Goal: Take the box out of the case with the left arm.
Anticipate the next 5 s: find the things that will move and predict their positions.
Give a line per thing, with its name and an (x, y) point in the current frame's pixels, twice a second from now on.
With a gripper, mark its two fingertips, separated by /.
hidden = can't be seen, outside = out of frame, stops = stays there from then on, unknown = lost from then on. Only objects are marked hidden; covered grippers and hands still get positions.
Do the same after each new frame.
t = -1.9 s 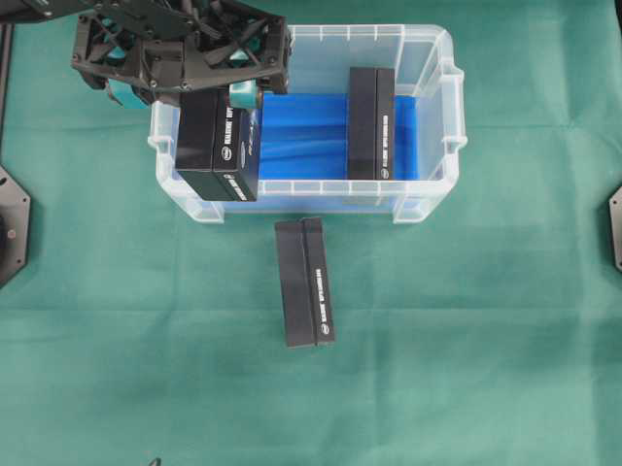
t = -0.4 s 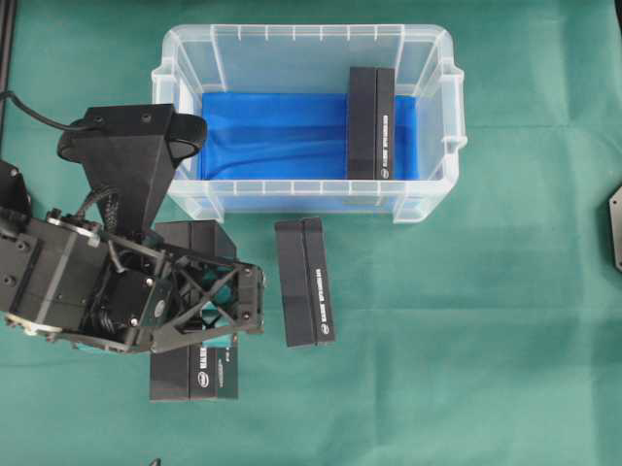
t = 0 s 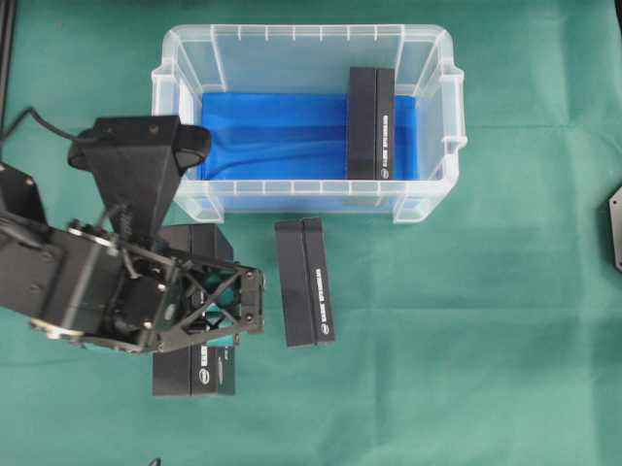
black RealSense box: (194, 310) (179, 303) (187, 306) (198, 312) (204, 315) stops
black gripper with teal fingers: (152, 317)/(216, 317) (150, 311)/(204, 311) (158, 312)/(211, 312) (159, 314)/(225, 311) (156, 315)/(236, 311) (157, 319)/(250, 314) (124, 310)/(226, 303) (93, 318)/(196, 312) (35, 305)/(128, 301) (0, 266)/(72, 263) (0, 183)/(36, 181)

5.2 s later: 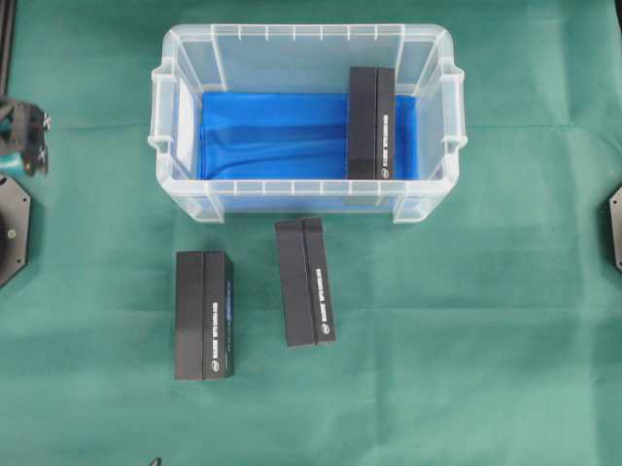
black gripper with teal fingers: (0, 151)/(23, 149) (0, 130)/(25, 129) (0, 130)/(28, 128) (8, 123)/(61, 121) (80, 105)/(182, 102) (231, 107)/(336, 105) (267, 110)/(370, 110) (302, 113)/(403, 114) (310, 114)/(411, 115) stops

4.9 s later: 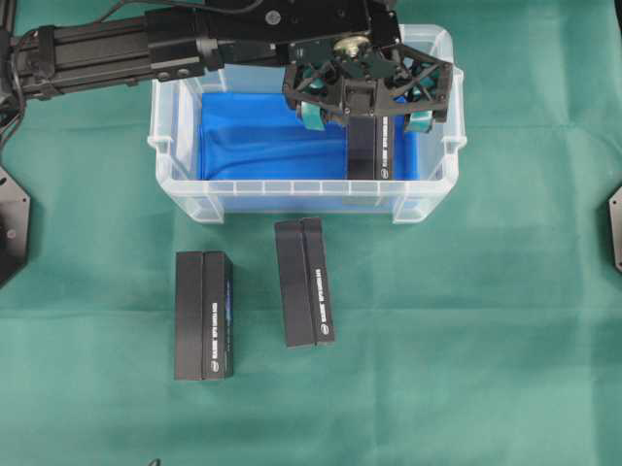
black gripper with teal fingers: (314, 116)/(414, 116) (312, 119)/(411, 120) (312, 122)/(408, 123) (312, 122)/(407, 122) (319, 127)/(410, 125) (314, 130)/(402, 129) (317, 130)/(399, 129) (330, 129)/(391, 129) (333, 121)/(385, 123) (334, 110)/(387, 113) (334, 99)/(391, 102)

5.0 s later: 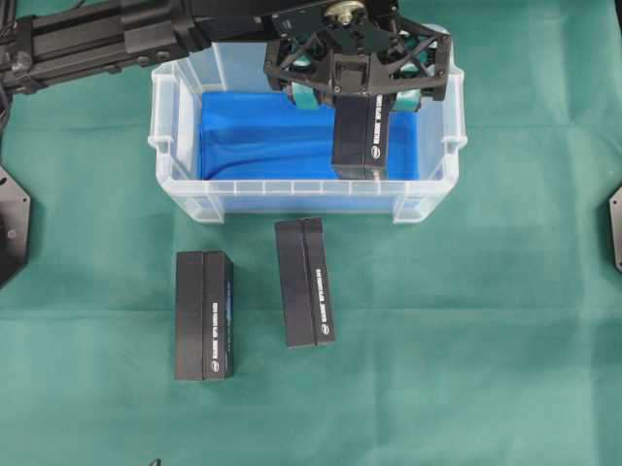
black RealSense box: (363, 116) (360, 125) (357, 135) (356, 138) (357, 137) (360, 150) (363, 182) (362, 253) (355, 280) (344, 281) (333, 282)
black gripper with teal fingers: (334, 99)/(391, 102) (331, 99)/(389, 102) (327, 99)/(387, 102) (326, 99)/(386, 102) (326, 99)/(386, 102) (328, 115)/(389, 118) (331, 155)/(393, 157) (327, 240)/(391, 243) (320, 276)/(384, 279) (312, 282)/(374, 285) (307, 288)/(363, 291)

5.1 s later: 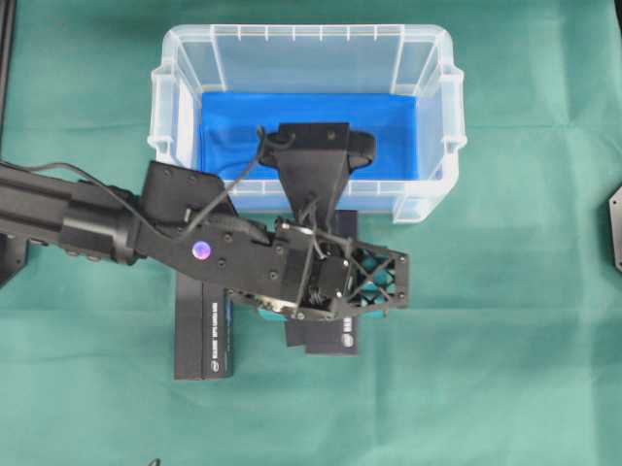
black RealSense box: (331, 282) (351, 300) (346, 297) (352, 300) (360, 305) (365, 308) stops
black gripper with teal fingers: (306, 289)/(362, 291) (322, 298)/(378, 300) (319, 296)/(374, 298) (312, 297)/(380, 298) (304, 299)/(388, 299) (298, 300)/(393, 299) (295, 296)/(392, 295) (278, 287)/(383, 285) (255, 278)/(362, 276) (109, 320)/(217, 318) (2, 339)/(88, 339)

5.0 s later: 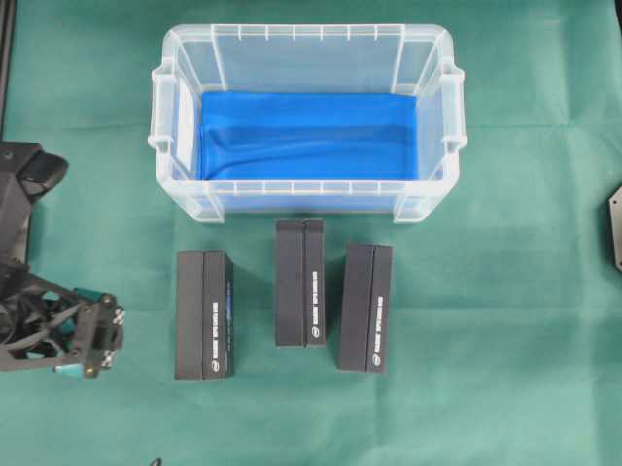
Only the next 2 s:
black gripper with teal fingers: (0, 340)/(86, 340) (0, 294)/(56, 290) (0, 194)/(25, 191) (0, 148)/(29, 145) (0, 150)/(35, 148)

